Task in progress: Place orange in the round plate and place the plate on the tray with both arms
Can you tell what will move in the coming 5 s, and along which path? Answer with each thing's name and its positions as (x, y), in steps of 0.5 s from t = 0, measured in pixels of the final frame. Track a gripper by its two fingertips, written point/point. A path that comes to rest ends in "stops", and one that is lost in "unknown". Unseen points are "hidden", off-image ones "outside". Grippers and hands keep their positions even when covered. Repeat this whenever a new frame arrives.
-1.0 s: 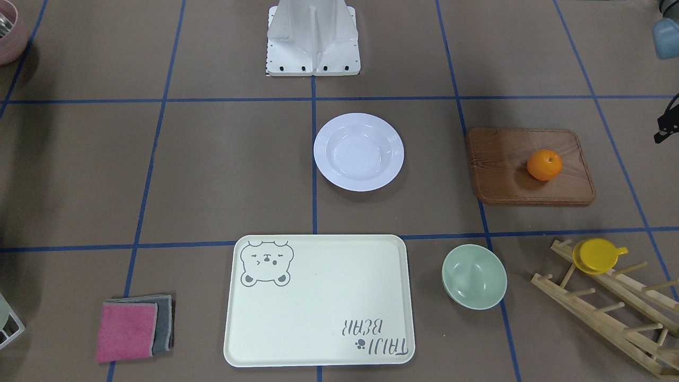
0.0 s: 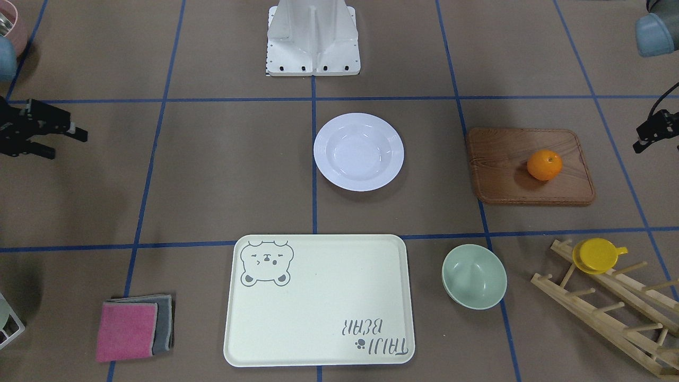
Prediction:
orange: (544, 164) (544, 164) (544, 164) (544, 164) (544, 164) (535, 163) (488, 158) (441, 153) (399, 149) (374, 150) (370, 154)
robot's left gripper: outside/(638, 149) (621, 160)/(584, 161) (589, 166)/(554, 166) (574, 171)/(541, 172) (564, 168)/(531, 169) (554, 166)/(525, 167) (524, 162)/(497, 163) (449, 153)/(421, 156) (400, 145)/(372, 149) (388, 148)/(359, 151) (393, 148)/(360, 151)
robot's right gripper: (84, 138)/(53, 155) (174, 121)/(148, 135) (244, 113)/(224, 127) (258, 106)/(240, 121) (259, 105)/(241, 120) (260, 106)/(241, 120) (283, 106)/(268, 123) (297, 119)/(281, 134) (306, 127)/(289, 140) (317, 128)/(299, 141) (321, 131)/(302, 142)

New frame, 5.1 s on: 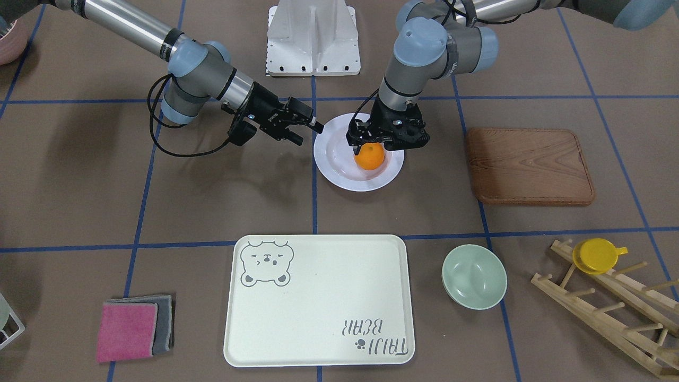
orange: (369, 155) (371, 154) (372, 155) (370, 190) (367, 225) (359, 255) (346, 279) (333, 296) (328, 293) stops
round white plate: (359, 152) (360, 152) (362, 153) (357, 184) (353, 216) (345, 244) (331, 268) (320, 286) stops
robot's left gripper: (395, 148)/(361, 151) (406, 146)/(372, 148) (410, 147)/(375, 148) (445, 148)/(409, 147) (500, 160)/(461, 155) (541, 173)/(500, 166) (547, 174)/(505, 168) (555, 177)/(513, 170) (578, 178)/(535, 169) (664, 166)/(619, 156) outside/(648, 148)
robot's right gripper: (323, 131)/(303, 143) (330, 134)/(311, 146) (339, 137)/(322, 147) (337, 142)/(336, 143) (337, 166)/(336, 167) (298, 234)/(297, 234) (300, 249)/(295, 248) (287, 241)/(261, 238) (215, 205)/(179, 210) (85, 196)/(39, 208) outside

